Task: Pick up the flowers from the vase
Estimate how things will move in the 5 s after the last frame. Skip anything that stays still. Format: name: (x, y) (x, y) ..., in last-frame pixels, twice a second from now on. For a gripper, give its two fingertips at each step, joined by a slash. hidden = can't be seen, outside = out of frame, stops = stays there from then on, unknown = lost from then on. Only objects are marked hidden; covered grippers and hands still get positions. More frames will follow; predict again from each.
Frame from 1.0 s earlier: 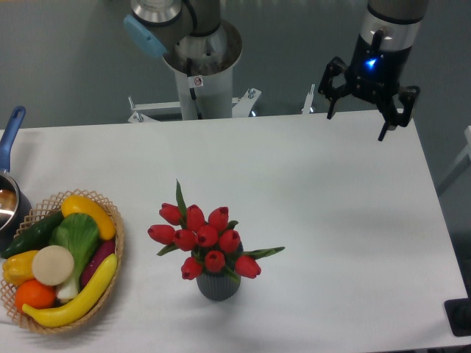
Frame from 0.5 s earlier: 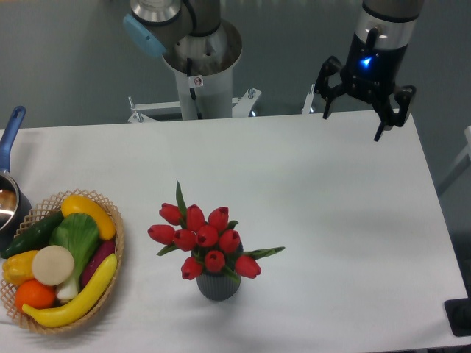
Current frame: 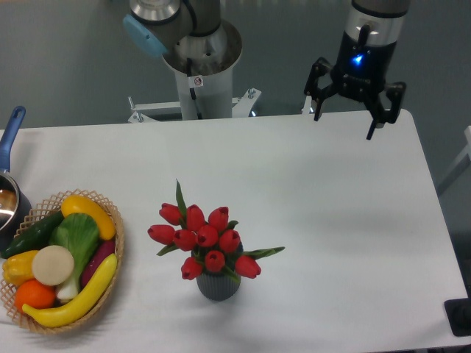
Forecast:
red tulip bouquet: (208, 240) (208, 240) (208, 240) (208, 240) (208, 240) (208, 240) (208, 240) (208, 242) (206, 240) (200, 224) (202, 215)
gripper: (365, 135)/(317, 118) (336, 156)/(290, 139) (304, 188)/(260, 166) (271, 224)/(232, 197) (245, 241)/(209, 209) (238, 251)/(203, 218) (233, 260)/(200, 226) (224, 263)/(199, 237) (220, 258)/(204, 241) (212, 242)/(194, 225) (215, 235)/(195, 217)

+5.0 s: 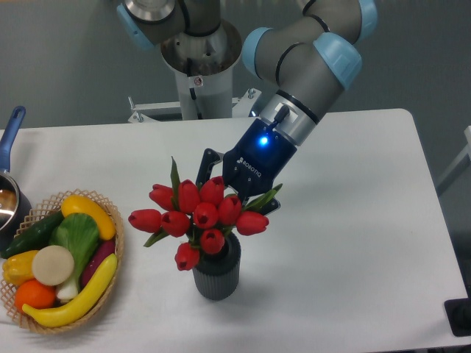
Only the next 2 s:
red tulip bouquet: (202, 215) (204, 197) (227, 186) (278, 185) (325, 189)
gripper: (215, 235)/(195, 217) (215, 224)/(193, 206) (223, 209)/(199, 191) (292, 202)/(265, 187) (331, 209)/(304, 196)

